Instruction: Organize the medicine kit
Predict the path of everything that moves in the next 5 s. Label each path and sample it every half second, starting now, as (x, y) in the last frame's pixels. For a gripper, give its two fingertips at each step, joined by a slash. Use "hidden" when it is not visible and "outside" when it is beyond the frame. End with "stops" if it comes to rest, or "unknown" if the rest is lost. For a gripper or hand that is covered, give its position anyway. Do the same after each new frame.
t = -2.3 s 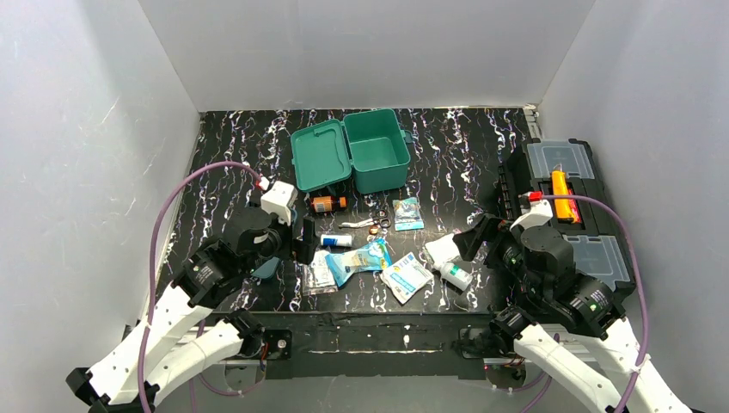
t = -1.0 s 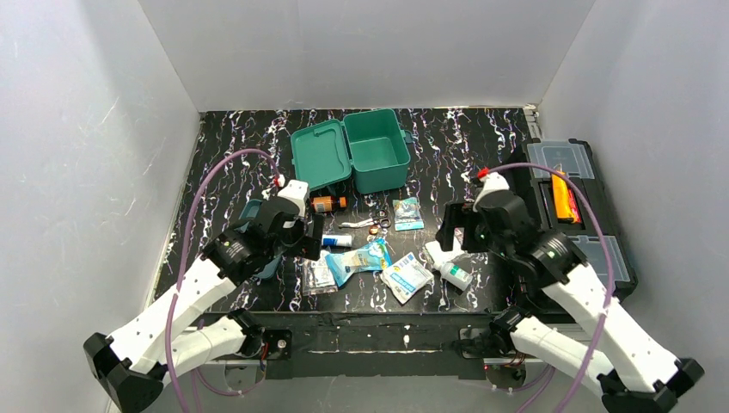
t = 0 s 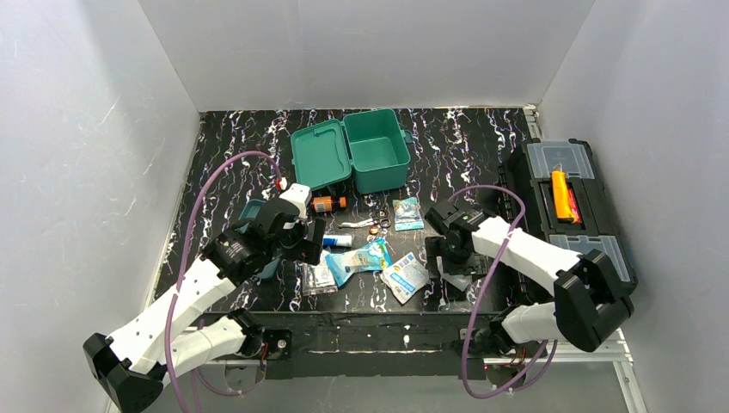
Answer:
robot's left gripper: (289, 237)/(322, 248) (289, 237)/(322, 249) (289, 237)/(321, 249) (289, 237)/(321, 249) (289, 238)/(321, 249) (289, 238)/(321, 250) (301, 207)/(336, 217) (320, 174)/(353, 178) (325, 152)/(354, 150) (337, 160)/(357, 159) (340, 160)/(349, 160)
robot's right gripper: (437, 282)/(472, 280) (432, 285)/(464, 284) (424, 287)/(456, 284) (426, 277)/(453, 274) (431, 277)/(449, 274) (434, 270)/(451, 268) (430, 239)/(448, 239) (430, 236)/(448, 237) (432, 246)/(449, 246) stops

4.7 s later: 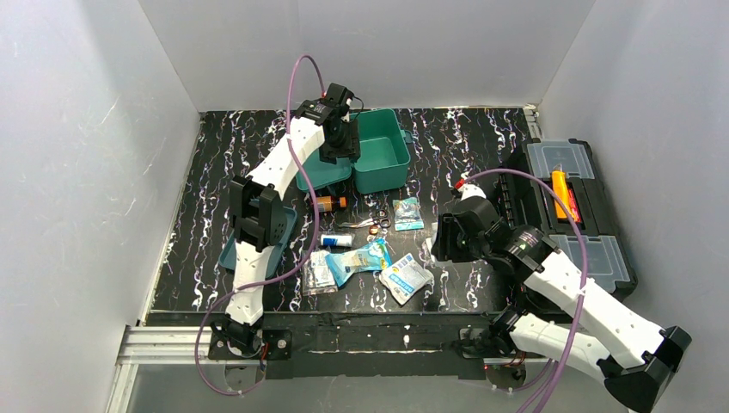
green medicine box with hinged lid: (353, 152) (350, 152) (348, 153) (354, 159) (360, 182) (361, 193) (361, 200) stops
white bottle with green label: hidden hidden hidden hidden hidden hidden (415, 200) (394, 205) (384, 201) (379, 199) (374, 196)
brown bottle with orange cap: (329, 204) (329, 204) (329, 204) (329, 204) (330, 220) (330, 228) stops
small teal sachet: (408, 213) (408, 213) (408, 213) (412, 215) (420, 219) (427, 224) (432, 227) stops
small scissors: (366, 222) (366, 222) (366, 222) (366, 222) (366, 234) (363, 243) (360, 249) stops
long blue packet: (359, 261) (359, 261) (359, 261) (359, 261) (356, 265) (352, 273) (349, 280) stops
robot's left gripper: (338, 161)/(355, 160) (341, 160)/(349, 160) (343, 164)/(348, 165) (346, 169)/(349, 170) (345, 192)/(348, 193) (346, 206)/(349, 208) (342, 202)/(357, 210) (309, 196)/(336, 207) (288, 219)/(321, 231) stops
robot's right gripper: (433, 250)/(450, 249) (433, 252)/(450, 251) (434, 253)/(451, 253) (436, 252)/(453, 252) (440, 255)/(457, 256) (434, 239)/(452, 239) (401, 209)/(418, 210) (383, 196)/(398, 202) (377, 192)/(390, 201) (373, 190)/(387, 201) (370, 180)/(390, 195)

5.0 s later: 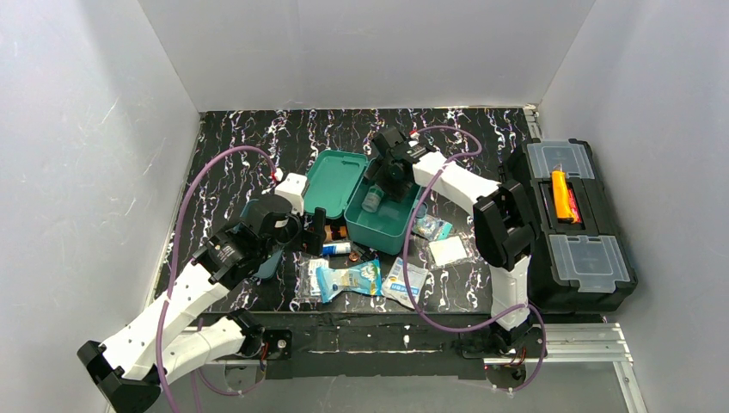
green medicine box with hinged lid: (362, 201) (362, 201) (362, 201) (362, 201) (362, 201) (362, 200) (363, 198) (363, 193) (366, 176) stops
white bottle with green label: (374, 196) (374, 195) (374, 195) (374, 195) (374, 195) (374, 195) (373, 194) (373, 191) (402, 193) hidden (401, 183)
robot's left gripper: (293, 222)/(326, 234) (292, 222)/(325, 234) (290, 221)/(323, 232) (288, 220)/(322, 231) (296, 234)/(329, 245) (299, 236)/(330, 249) (297, 233)/(328, 244) (301, 220)/(332, 230) (298, 221)/(329, 231) (301, 224)/(330, 234) (308, 222)/(333, 234)
robot's right gripper: (369, 181)/(388, 197) (376, 168)/(399, 183) (413, 211)/(439, 222) (428, 262)/(452, 272) (414, 268)/(437, 277) (383, 236)/(407, 244) (377, 226)/(401, 235) (389, 219)/(402, 225) (406, 214)/(406, 214) (408, 205)/(408, 206) (398, 191)/(410, 200)

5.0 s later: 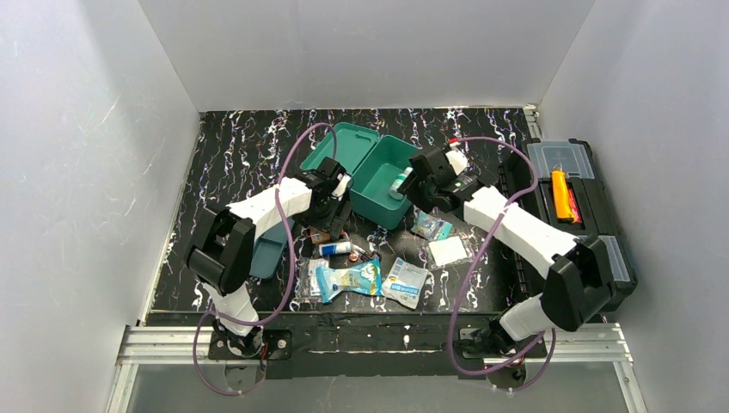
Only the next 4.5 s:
brown bottle with orange cap: (326, 235) (320, 235) (318, 236) (317, 236) (315, 236) (313, 232) (337, 177) (376, 159) (389, 171) (394, 185)
robot's left gripper: (310, 226)/(333, 237) (317, 228)/(327, 234) (309, 228)/(331, 239) (307, 234)/(327, 244) (312, 239)/(321, 243) (311, 221)/(321, 225) (337, 174)/(348, 178) (379, 165)/(389, 168) (387, 182)/(396, 184) (390, 187)/(402, 190)
robot's right gripper: (401, 188)/(415, 200) (409, 192)/(423, 204) (416, 195)/(431, 209) (417, 199)/(432, 212) (423, 206)/(436, 217) (435, 208)/(450, 218) (436, 235)/(454, 239) (442, 257)/(460, 261) (445, 268)/(462, 272) (444, 271)/(463, 276)

